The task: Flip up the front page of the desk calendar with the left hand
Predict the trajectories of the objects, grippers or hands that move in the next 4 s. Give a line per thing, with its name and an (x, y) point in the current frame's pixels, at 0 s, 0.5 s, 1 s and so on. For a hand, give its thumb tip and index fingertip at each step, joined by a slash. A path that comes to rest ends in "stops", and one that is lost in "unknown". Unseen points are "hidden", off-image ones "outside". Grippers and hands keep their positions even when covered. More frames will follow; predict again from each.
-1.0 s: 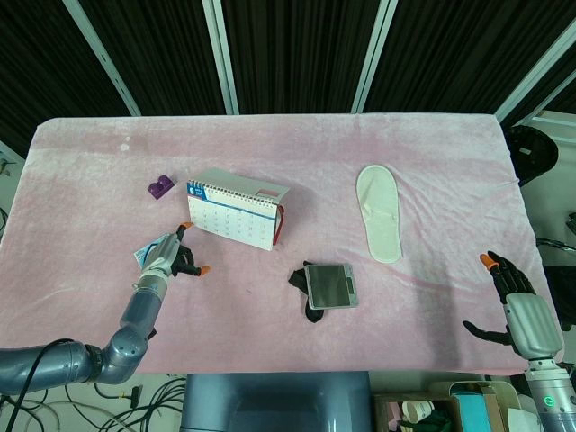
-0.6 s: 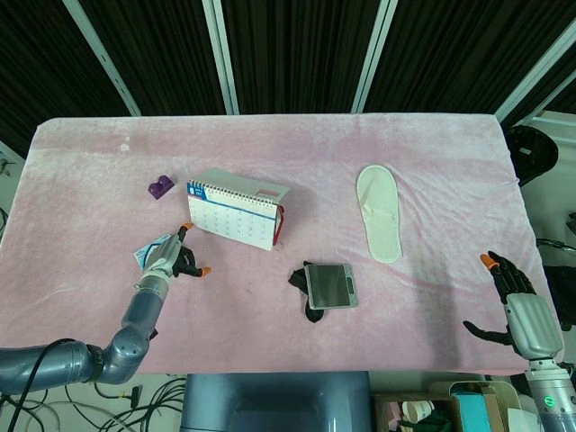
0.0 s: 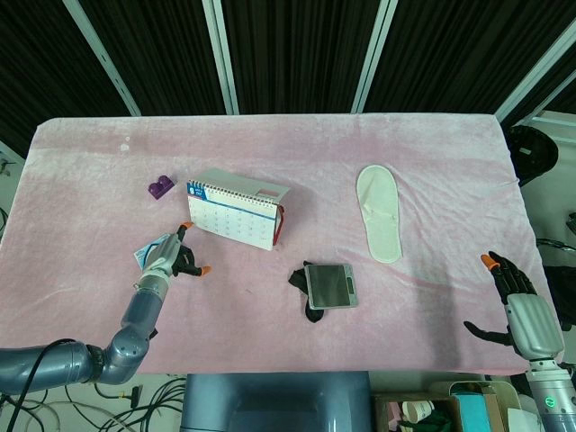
white spiral desk calendar: (237, 209) (237, 209) (237, 212) (237, 211) (237, 211) (236, 207) (237, 191) (236, 209) (239, 202)
left hand: (211, 268)/(193, 223) (211, 268)/(193, 222) (220, 270)/(197, 221) (231, 266)/(208, 218) (235, 251)/(231, 209) (231, 230)/(234, 181) (222, 227)/(235, 165) (215, 227)/(227, 167) (216, 220)/(225, 159)

